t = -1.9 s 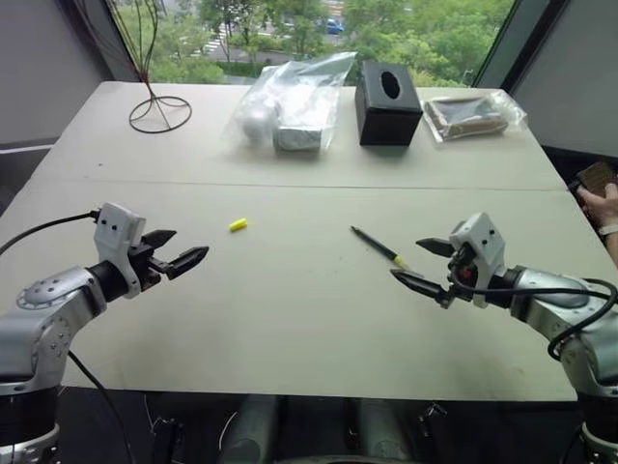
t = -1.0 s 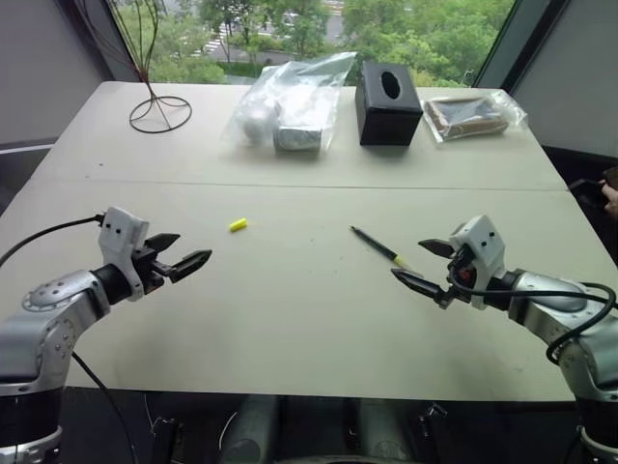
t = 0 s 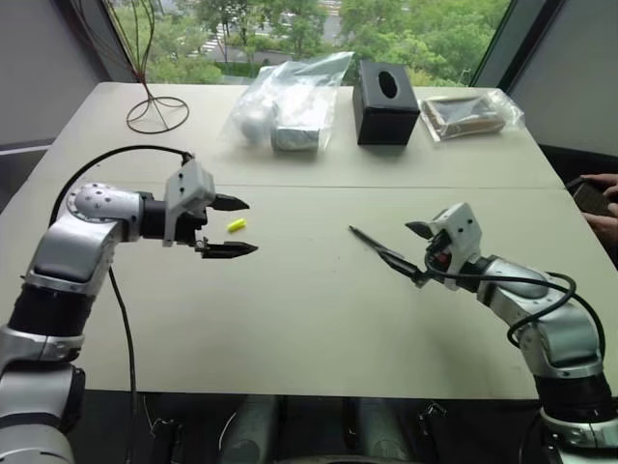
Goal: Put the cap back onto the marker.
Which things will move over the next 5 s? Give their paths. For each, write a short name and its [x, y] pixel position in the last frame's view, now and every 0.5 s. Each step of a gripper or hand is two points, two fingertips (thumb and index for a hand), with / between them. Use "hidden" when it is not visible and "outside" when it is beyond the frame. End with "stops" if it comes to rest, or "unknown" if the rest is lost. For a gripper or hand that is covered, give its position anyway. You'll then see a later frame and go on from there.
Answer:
yellow marker cap: [238, 224] [232, 225] [232, 225] [232, 225] [232, 225] [232, 225] [232, 225] [236, 222] [248, 213] [270, 210] [291, 212]
black marker: [382, 249] [376, 247] [376, 247] [375, 247] [358, 242] [340, 236] [330, 232] [338, 229] [359, 223] [364, 219] [355, 220]
left gripper: [249, 207]/[258, 247] [258, 215]/[267, 253] [256, 214]/[267, 252] [254, 214]/[267, 251] [242, 214]/[257, 246] [229, 214]/[247, 240] [225, 215]/[243, 237] [233, 215]/[245, 231] [249, 209]/[255, 219] [273, 206]/[275, 215] [292, 208]/[294, 218]
right gripper: [405, 224]/[376, 249] [377, 233]/[353, 256] [369, 233]/[348, 255] [366, 237]/[361, 243] [350, 233]/[346, 240] [333, 230]/[330, 237] [323, 228]/[321, 235] [331, 224]/[328, 232] [351, 217]/[348, 225] [355, 213]/[353, 221] [345, 215]/[343, 223]
human hand on the left: [582, 214]/[608, 206] [604, 253]/[616, 257] outside outside outside outside outside outside [576, 209]/[594, 203] [580, 214]/[593, 212] outside
human hand on the right: [604, 193]/[581, 177] [592, 198]/[584, 195] [595, 197]/[588, 196] stops

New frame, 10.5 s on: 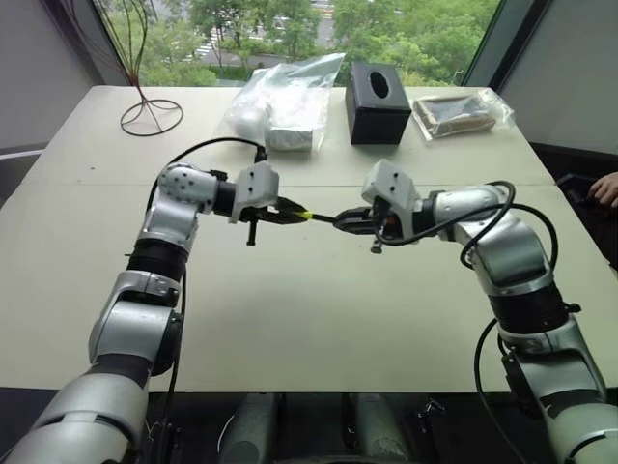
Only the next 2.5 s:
yellow marker cap: [303, 215] [297, 223] [295, 228] [314, 218] [392, 202] [391, 217]
black marker: [344, 222] [338, 230] [335, 236] [355, 225] [416, 225] [407, 245]
left gripper: [307, 210]/[307, 219] [302, 219]/[301, 229] [300, 224]/[299, 234] [316, 214]/[302, 262] [279, 175]/[306, 200] [258, 209]/[291, 226]
right gripper: [335, 217]/[333, 225] [328, 224]/[326, 233] [325, 229]/[323, 238] [345, 219]/[342, 227] [411, 218]/[407, 222] [406, 231]/[400, 235]

